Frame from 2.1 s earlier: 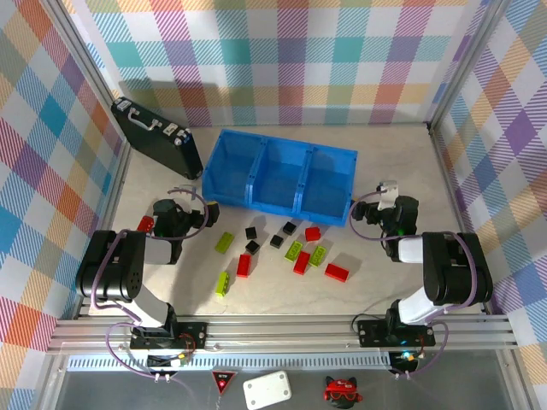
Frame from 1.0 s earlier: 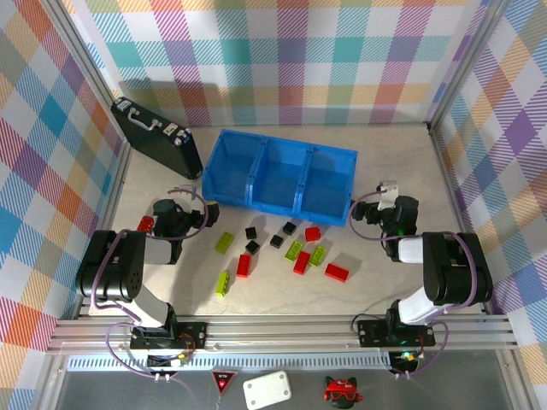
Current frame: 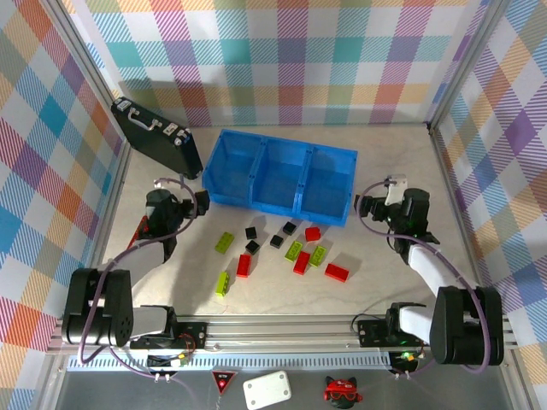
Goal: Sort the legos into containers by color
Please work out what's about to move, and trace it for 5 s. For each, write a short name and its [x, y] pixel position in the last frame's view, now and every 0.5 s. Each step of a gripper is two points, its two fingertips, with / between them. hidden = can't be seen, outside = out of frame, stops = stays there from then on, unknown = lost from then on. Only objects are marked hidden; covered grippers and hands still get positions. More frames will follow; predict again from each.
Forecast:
blue three-compartment bin: [279, 177] [279, 177] [279, 176] [278, 174] [276, 169] stops
robot's left gripper: [174, 193]/[203, 192] [176, 194]/[203, 188] [173, 190]/[203, 189] [171, 200]/[201, 203] [170, 202]/[201, 205] stops
robot's right gripper: [359, 196]/[387, 194] [350, 214]/[371, 218] [350, 223]/[367, 232] [350, 208]/[367, 217] [351, 189]/[368, 199] [354, 187]/[373, 196] [341, 218]/[360, 224] [306, 228]/[327, 228] [303, 232]/[323, 231] [305, 235]/[322, 234] [306, 237]/[320, 236]

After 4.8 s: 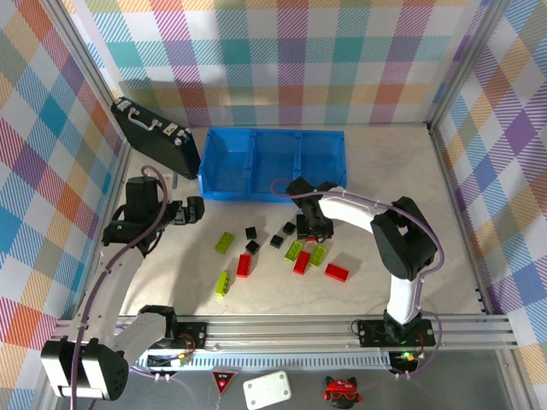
small red lego brick: [313, 233] hidden hidden [322, 181] [317, 182] [316, 184] [316, 184] hidden [316, 184] stops
robot's left gripper: [167, 203]/[198, 203] [167, 203]/[198, 202] [167, 203]/[198, 202] [167, 203]/[198, 202] [167, 203]/[198, 202] [168, 203]/[199, 203] [170, 203]/[201, 202] [182, 207]/[207, 204] [201, 215]/[226, 212] [223, 227]/[247, 225] [227, 228]/[251, 227]
robot's right gripper: [305, 236]/[320, 236] [306, 237]/[320, 236] [307, 217]/[321, 217] [319, 185]/[333, 186] [311, 180]/[324, 181] [311, 186]/[325, 187] [310, 179]/[326, 180] [313, 193]/[330, 194] [318, 214]/[335, 215] [324, 227]/[341, 228] [322, 237]/[339, 242]

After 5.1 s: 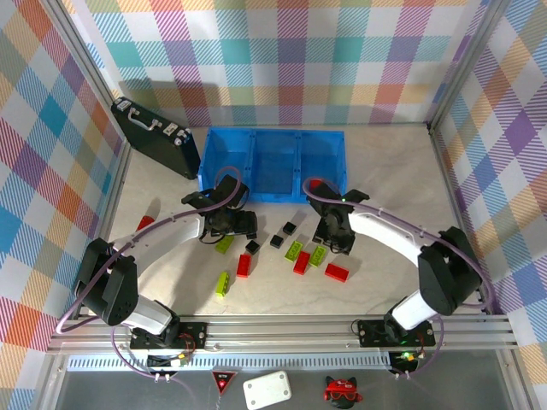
lime green lego brick: [318, 255] [318, 255] [318, 255] [318, 255] [317, 253] [304, 221] [283, 198] [274, 184] [279, 184] stops
robot's left gripper: [227, 228]/[250, 226] [225, 230]/[249, 228] [224, 230]/[249, 227] [224, 230]/[249, 228] [221, 228]/[247, 225] [204, 242]/[230, 237] [197, 250]/[223, 243] stops
robot's right gripper: [323, 241]/[340, 248] [314, 247]/[328, 255] [311, 248]/[324, 255] [314, 251]/[324, 257] [316, 248]/[324, 252] [302, 216]/[312, 219] [272, 189]/[283, 190] [270, 177]/[280, 177] [272, 180]/[283, 180] [271, 180]/[283, 180] [274, 168]/[287, 167]

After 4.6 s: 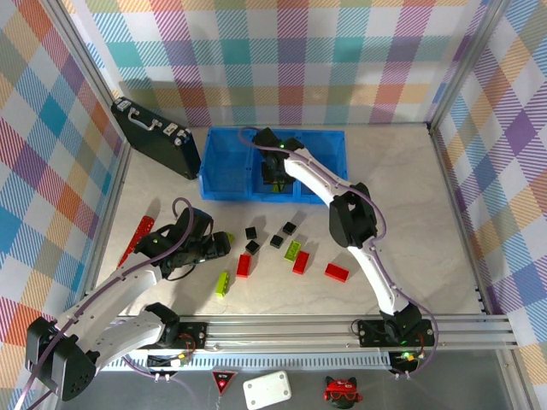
small black lego brick: [250, 233] [250, 233] [250, 233] [250, 233] [250, 233] [251, 233] [252, 233] [247, 227] [234, 205] [231, 182] [232, 176]
robot's left gripper: [197, 251]/[222, 244] [199, 250]/[224, 244] [215, 235]/[238, 230] [237, 223]/[256, 221] [244, 227]/[260, 225] [247, 230]/[259, 228] [249, 230]/[258, 229] [245, 226]/[255, 225] [226, 197]/[236, 196] [218, 170]/[228, 168] [227, 175]/[237, 174]
robot's right gripper: [271, 180]/[283, 179] [277, 170]/[291, 169] [308, 199]/[322, 198] [336, 209]/[350, 210] [344, 214]/[360, 214] [345, 215]/[361, 216] [343, 216]/[360, 217] [343, 216]/[359, 217] [344, 216]/[360, 217] [347, 216]/[364, 218] [350, 219]/[367, 221]

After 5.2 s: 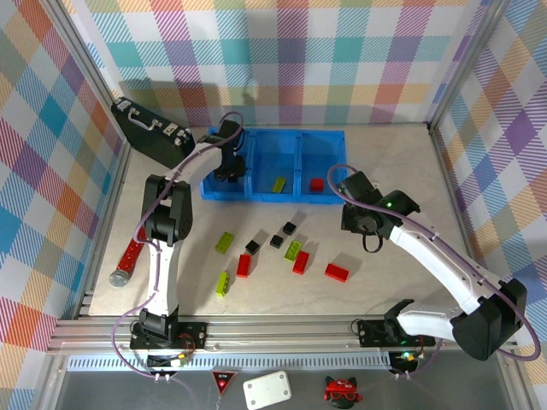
long red lego brick: [337, 272] [337, 272] [337, 272] [337, 272] [337, 272] [337, 272] [337, 272] [336, 268] [335, 262] [332, 242] [327, 213]
robot's left gripper: [227, 174]/[237, 173] [224, 169]/[236, 167] [217, 170]/[229, 169] [205, 202]/[219, 199] [197, 212]/[211, 209] [195, 216]/[209, 213] [195, 217]/[209, 214] [195, 218]/[208, 215] [195, 218]/[208, 215] [192, 222]/[206, 219] [188, 226]/[202, 223]
robot's right gripper: [350, 219]/[367, 221] [350, 220]/[367, 221] [345, 226]/[362, 226] [342, 239]/[359, 240] [336, 245]/[359, 252] [332, 257]/[357, 270] [326, 266]/[351, 277] [328, 269]/[348, 278] [329, 264]/[348, 273] [315, 225]/[335, 233] [309, 192]/[329, 195]

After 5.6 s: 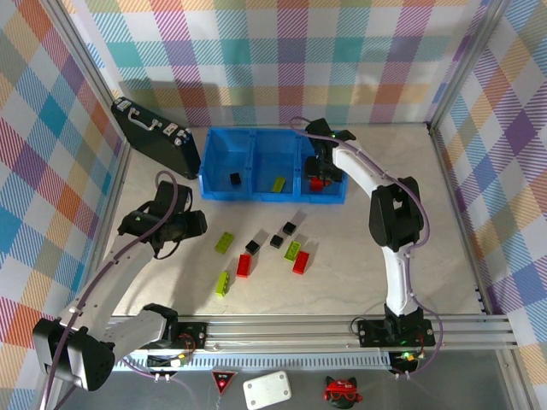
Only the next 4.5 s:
robot's left gripper: [185, 226]/[199, 223] [182, 228]/[197, 224] [181, 229]/[196, 225] [181, 229]/[196, 225] [185, 232]/[200, 228] [194, 231]/[208, 227] [213, 237]/[226, 235] [236, 232]/[250, 234] [250, 235]/[265, 243] [245, 243]/[257, 252]
robot's right gripper: [311, 177]/[331, 179] [310, 172]/[328, 173] [308, 173]/[328, 174] [309, 168]/[330, 169] [317, 173]/[339, 175] [320, 205]/[342, 206] [326, 229]/[349, 231] [332, 230]/[355, 233] [335, 233]/[358, 236] [335, 234]/[359, 236]

